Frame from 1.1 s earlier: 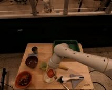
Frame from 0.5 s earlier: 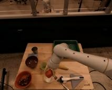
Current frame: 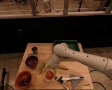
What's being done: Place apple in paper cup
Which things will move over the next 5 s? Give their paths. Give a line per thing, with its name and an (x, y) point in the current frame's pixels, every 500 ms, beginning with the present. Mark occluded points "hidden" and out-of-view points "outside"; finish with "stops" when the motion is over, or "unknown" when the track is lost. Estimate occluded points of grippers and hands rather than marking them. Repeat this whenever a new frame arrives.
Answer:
red apple: (50, 75) (49, 77) stops

